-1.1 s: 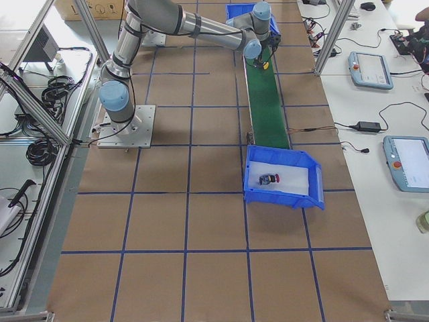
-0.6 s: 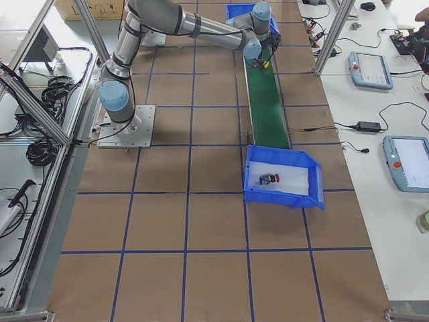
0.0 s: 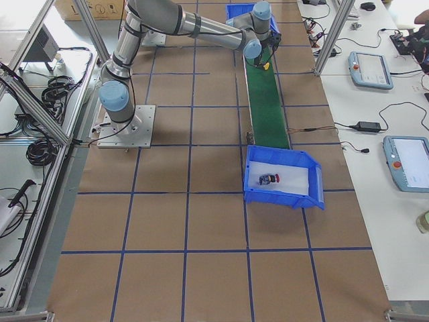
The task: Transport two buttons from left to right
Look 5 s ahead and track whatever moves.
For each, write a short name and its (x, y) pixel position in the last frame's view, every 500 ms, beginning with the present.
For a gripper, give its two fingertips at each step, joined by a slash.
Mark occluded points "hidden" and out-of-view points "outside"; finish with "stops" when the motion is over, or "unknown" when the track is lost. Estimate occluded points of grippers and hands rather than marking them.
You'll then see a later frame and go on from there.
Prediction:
yellow-capped push button: (263, 66) (263, 68) (264, 67) (268, 65) (271, 82) (272, 109) (274, 137) (282, 157) (290, 167) (295, 171) (299, 175)
robot's right gripper: (261, 54)/(257, 65) (261, 56)/(257, 68) (260, 59)/(258, 66) (263, 58)/(261, 64) (272, 71)/(273, 77) (272, 109)/(274, 117) (267, 139)/(270, 147) (274, 152)/(278, 160) (287, 164)/(291, 173) (294, 171)/(298, 180) (295, 170)/(298, 178)

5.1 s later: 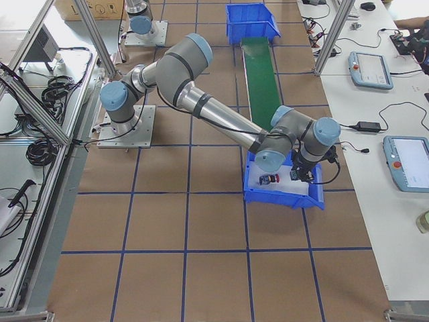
robot's right gripper: (294, 170)/(298, 178) (293, 173)/(297, 181) (293, 172)/(297, 182) (294, 168)/(299, 179) (301, 140)/(309, 152) (304, 92)/(315, 102) (285, 51)/(295, 63) (240, 53)/(248, 67) (229, 51)/(234, 65) (234, 43)/(238, 57) (233, 42)/(238, 55)

